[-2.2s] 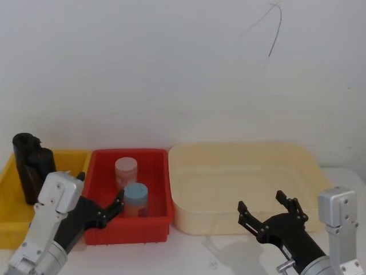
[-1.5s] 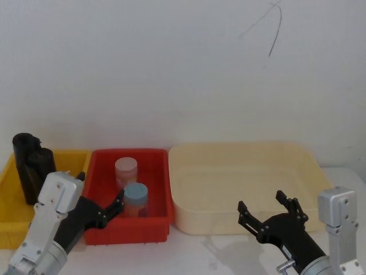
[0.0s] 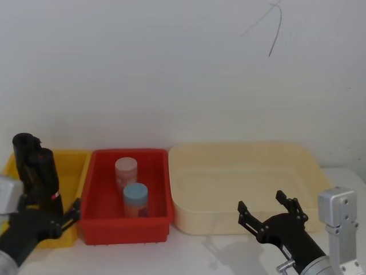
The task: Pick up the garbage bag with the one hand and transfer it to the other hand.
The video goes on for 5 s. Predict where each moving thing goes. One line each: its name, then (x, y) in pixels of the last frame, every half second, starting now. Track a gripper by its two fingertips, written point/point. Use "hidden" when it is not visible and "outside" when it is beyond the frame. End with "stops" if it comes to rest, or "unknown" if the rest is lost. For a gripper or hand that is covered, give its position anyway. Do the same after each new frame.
black garbage bag roll: (46, 185) (46, 185) (46, 185) (46, 185) (46, 185) (45, 185) (44, 185) (44, 185) (46, 184) (50, 167) (60, 137)
robot's left gripper: (47, 188)/(86, 202) outside/(40, 191) outside/(26, 182) outside/(37, 186) (13, 181)/(49, 188) (29, 174)/(63, 184) (36, 167)/(69, 178) (44, 165)/(71, 175) (50, 165)/(68, 172) (55, 152)/(72, 159) (64, 112)/(81, 119)
robot's right gripper: (242, 202)/(279, 191) (242, 202)/(279, 191) (242, 202)/(279, 191) (242, 202)/(279, 191) (242, 202)/(279, 191) (242, 202)/(279, 191) (242, 202)/(279, 191) (242, 202)/(279, 191) (242, 202)/(279, 191) (242, 202)/(279, 191) (236, 196)/(272, 183)

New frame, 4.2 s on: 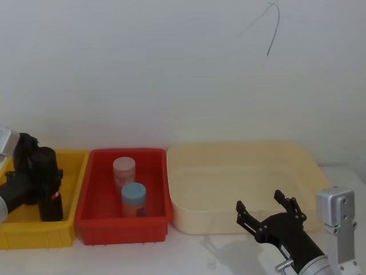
black garbage bag roll: (47, 184) (52, 155) (65, 125) (99, 133) (133, 141) (150, 149) (156, 158) (163, 166) (165, 167) (176, 158) (196, 143)
robot's left gripper: (52, 164)/(68, 171) (57, 135)/(74, 142) (73, 105)/(90, 113) (111, 110)/(126, 119) (146, 122)/(159, 132) (162, 129)/(175, 140) (172, 139)/(184, 150) (179, 148)/(190, 159) (180, 149)/(194, 164) (167, 144)/(188, 166) (135, 134)/(159, 151)
robot's right gripper: (242, 202)/(279, 191) (242, 202)/(278, 190) (228, 193)/(263, 177) (197, 184)/(228, 163) (171, 186)/(199, 163) (156, 192)/(182, 168) (143, 190)/(169, 167) (140, 185)/(162, 167) (143, 180)/(156, 170) (154, 171)/(167, 161) (177, 151)/(190, 144)

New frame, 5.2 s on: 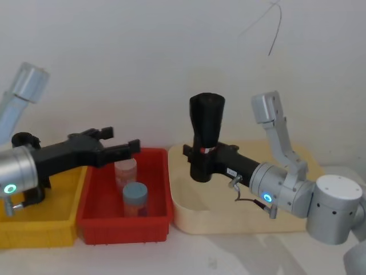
black garbage bag roll: (205, 136) (205, 157) (205, 177) (205, 181) stops
robot's left gripper: (116, 131)/(142, 146) (80, 134)/(108, 144) (66, 137)/(96, 145) (62, 138)/(92, 145) stops
robot's right gripper: (187, 144)/(200, 139) (198, 138)/(219, 132) (206, 134)/(235, 126) (215, 128)/(245, 117) (191, 133)/(221, 118) (137, 157)/(167, 137) (105, 169)/(136, 146) (95, 172)/(126, 150) (101, 181)/(130, 162) (114, 188)/(142, 169) (124, 194)/(151, 175)

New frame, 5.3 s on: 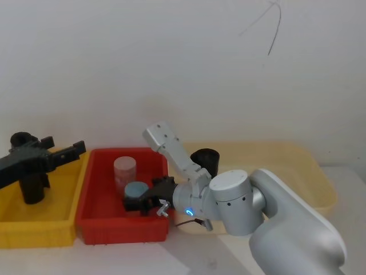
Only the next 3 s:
small jar with blue lid: (137, 200) (139, 188) (141, 177) (156, 168) (191, 165) (218, 171) hidden
robot's right gripper: (125, 198)/(153, 179) (125, 196)/(144, 183) (124, 185)/(143, 175) (145, 137)/(165, 128) (174, 108)/(200, 99) (176, 116)/(207, 104) (148, 143)/(180, 129)

